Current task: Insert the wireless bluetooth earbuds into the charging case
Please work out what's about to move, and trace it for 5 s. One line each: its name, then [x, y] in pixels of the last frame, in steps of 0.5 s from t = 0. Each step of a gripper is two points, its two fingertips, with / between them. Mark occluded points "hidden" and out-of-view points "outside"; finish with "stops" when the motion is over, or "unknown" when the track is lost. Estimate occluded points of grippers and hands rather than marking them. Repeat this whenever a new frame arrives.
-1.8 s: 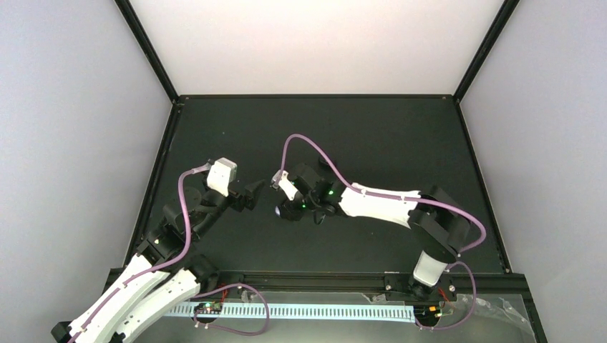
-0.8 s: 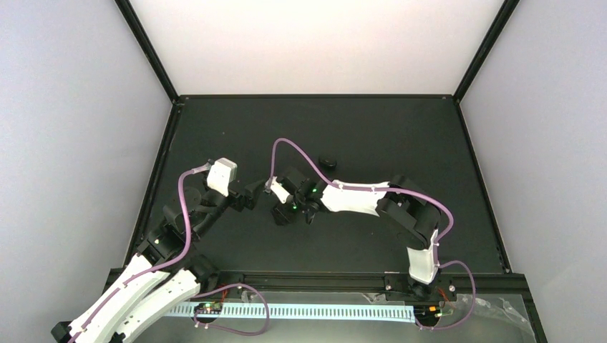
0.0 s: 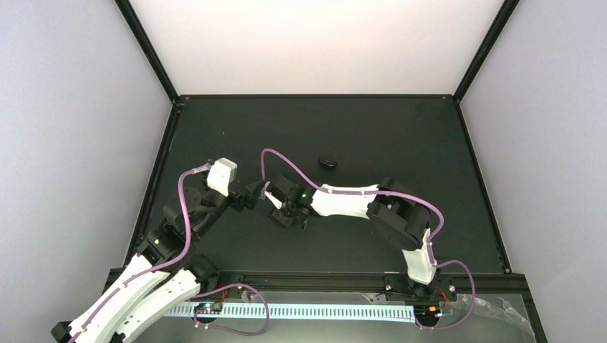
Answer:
lavender charging case: hidden hidden hidden [317, 203] [324, 202] [318, 202] [312, 203] [311, 202] [310, 201] [308, 200] [303, 198]
left gripper: [265, 180]/[263, 185] [265, 180]/[263, 185] [273, 183]/[271, 188] [290, 189]/[288, 195] [308, 194]/[309, 203] [311, 194]/[313, 205] [313, 194]/[314, 207] [313, 195]/[314, 207] [314, 196]/[314, 206] [311, 196]/[311, 206] [304, 194]/[305, 206]
right gripper: [273, 209]/[284, 220] [276, 208]/[285, 218] [297, 202]/[302, 214] [314, 197]/[316, 211] [321, 195]/[322, 210] [316, 196]/[317, 210] [310, 197]/[312, 211] [309, 196]/[311, 210] [309, 195]/[310, 210] [314, 192]/[312, 212] [324, 188]/[315, 215]

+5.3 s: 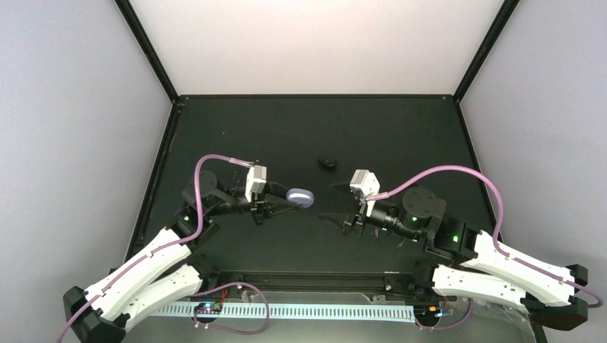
lavender charging case: [300, 197] [300, 201] [300, 202] [299, 201] [299, 199] [300, 200] [302, 201] [302, 202] [302, 204] [296, 205] [291, 206]
left gripper: [300, 193]/[302, 207] [299, 197]/[300, 211] [299, 197]/[300, 212] [298, 196]/[300, 211] [298, 195]/[300, 210] [299, 196]/[301, 211] [300, 198]/[302, 213] [300, 199]/[302, 214] [301, 201]/[303, 216] [295, 202]/[297, 218] [291, 204]/[293, 219]
right gripper: [331, 186]/[318, 216] [321, 184]/[308, 214] [317, 182]/[305, 212] [318, 181]/[305, 210] [319, 179]/[305, 207] [322, 175]/[307, 202] [329, 170]/[312, 195] [339, 168]/[320, 190] [348, 165]/[327, 184] [333, 176]/[322, 190] [308, 190]/[314, 205]

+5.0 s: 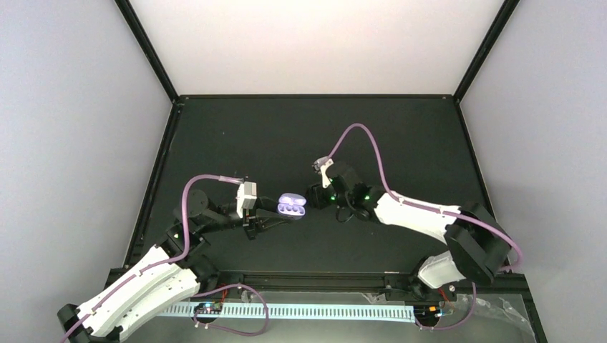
purple earbud: hidden [308, 202] [308, 202] [308, 202] [308, 202] hidden hidden hidden [319, 200] [325, 184] [328, 189]
right gripper: [308, 190]/[314, 206] [298, 182]/[307, 197] [297, 184]/[308, 198] [298, 187]/[309, 199] [299, 189]/[310, 201] [302, 194]/[311, 203] [306, 199]/[311, 205] [312, 201]/[315, 206] [318, 198]/[320, 203] [326, 180]/[327, 185] [330, 184]/[330, 190]

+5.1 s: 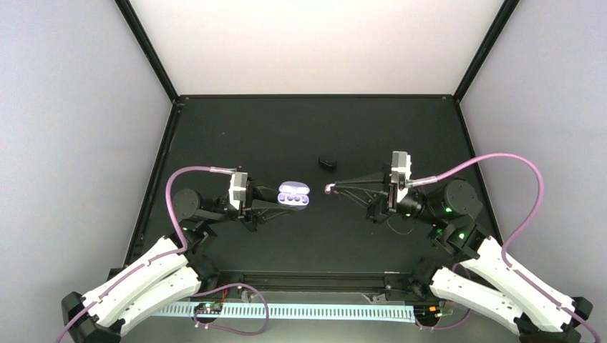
purple earbud: [329, 190] [301, 201] [284, 202] [279, 201] stops
right gripper: [331, 185]/[331, 190] [303, 198]/[303, 202] [286, 198]/[286, 203] [281, 196]/[281, 201] [280, 198]/[280, 202] [280, 197]/[280, 202] [280, 196]/[280, 202] [283, 193]/[283, 202] [285, 193]/[285, 202] [282, 195]/[282, 201] [280, 196]/[280, 201]

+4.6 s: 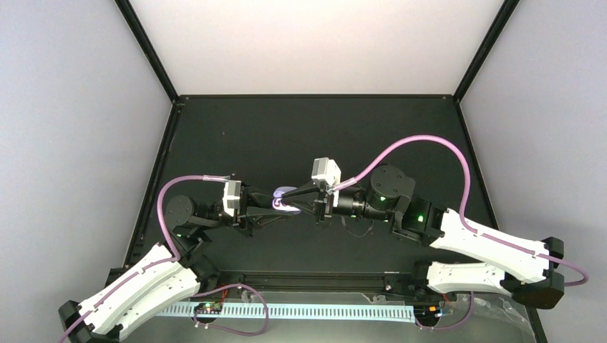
lavender charging case: [286, 200] [286, 199] [285, 198] [284, 197] [285, 198] [284, 199] [277, 201] [270, 204] [265, 206] stops
purple earbud: [278, 203] [277, 202] [276, 201] [276, 200] [277, 201] [276, 203] [269, 205] [263, 208] [259, 210] stops
left gripper: [286, 198]/[290, 213] [286, 197]/[290, 213] [285, 196]/[288, 212] [284, 196]/[287, 211] [285, 196]/[288, 211] [284, 197]/[287, 212] [277, 200]/[280, 214] [269, 203]/[273, 217] [264, 205]/[268, 218] stops
right gripper: [281, 196]/[281, 201] [279, 196]/[279, 201] [278, 196]/[278, 200] [279, 193]/[277, 203] [282, 190]/[280, 204] [281, 189]/[279, 203] [269, 190]/[270, 202] [256, 191]/[260, 202] [244, 192]/[250, 202] [234, 193]/[241, 202] [234, 194]/[240, 203]

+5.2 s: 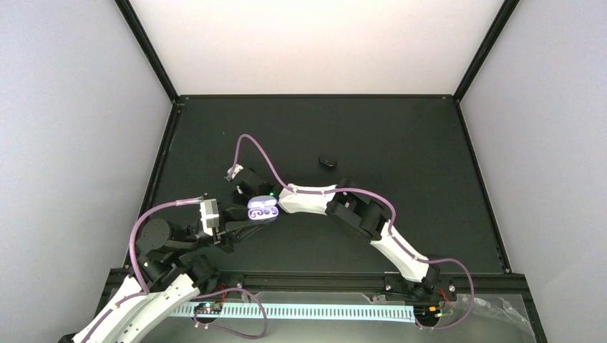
purple earbud: hidden hidden [243, 198] hidden hidden hidden hidden hidden hidden [332, 213] [332, 213]
right gripper: [233, 194]/[240, 203] [242, 197]/[249, 205] [252, 200]/[258, 208] [238, 193]/[244, 202] [241, 196]/[245, 201] [263, 199]/[267, 204] [289, 202]/[293, 207] [323, 210]/[327, 213] [327, 215]/[331, 218] [328, 212]/[336, 215] [329, 206]/[339, 208]

